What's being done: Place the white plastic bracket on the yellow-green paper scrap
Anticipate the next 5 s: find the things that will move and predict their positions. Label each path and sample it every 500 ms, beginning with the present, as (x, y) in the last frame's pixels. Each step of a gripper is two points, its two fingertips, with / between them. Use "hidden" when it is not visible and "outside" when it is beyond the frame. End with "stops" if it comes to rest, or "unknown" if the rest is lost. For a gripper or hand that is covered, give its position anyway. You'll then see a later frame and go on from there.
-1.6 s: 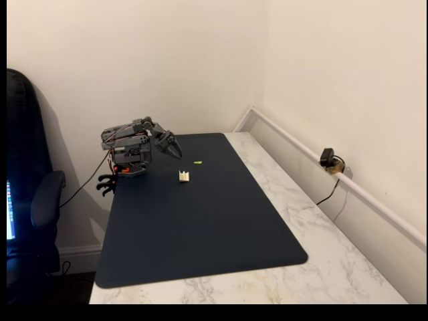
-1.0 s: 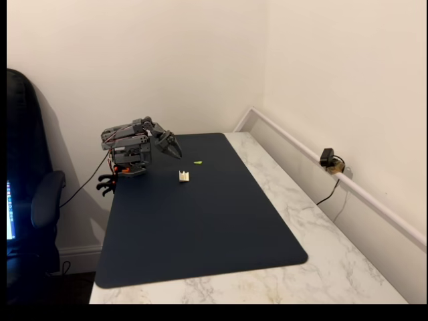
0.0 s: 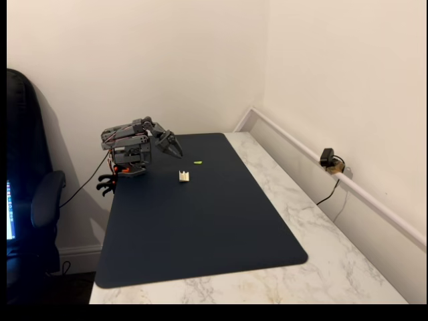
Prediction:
white plastic bracket: (184, 177) (184, 177) (184, 177) (184, 177) (184, 177) (184, 177) (184, 177) (185, 177) (186, 170) (187, 163) (194, 153)
grey robot gripper: (181, 158)/(183, 156) (184, 148)/(187, 146) (185, 145)/(190, 143) (181, 153)/(193, 150) (177, 161)/(196, 158) (175, 172)/(195, 168) (177, 176)/(195, 172) (178, 180)/(195, 176) (180, 174)/(193, 171) (183, 167)/(192, 165) (190, 157)/(197, 155)

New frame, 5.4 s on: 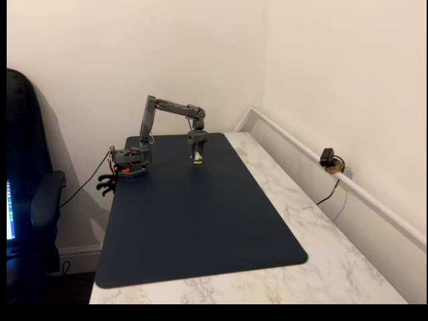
grey robot gripper: (193, 160)/(200, 156) (195, 162)/(201, 158) (195, 154)/(201, 151) (189, 144)/(191, 143) (188, 148)/(190, 146) (186, 154)/(187, 153) (182, 159)/(183, 157) stops

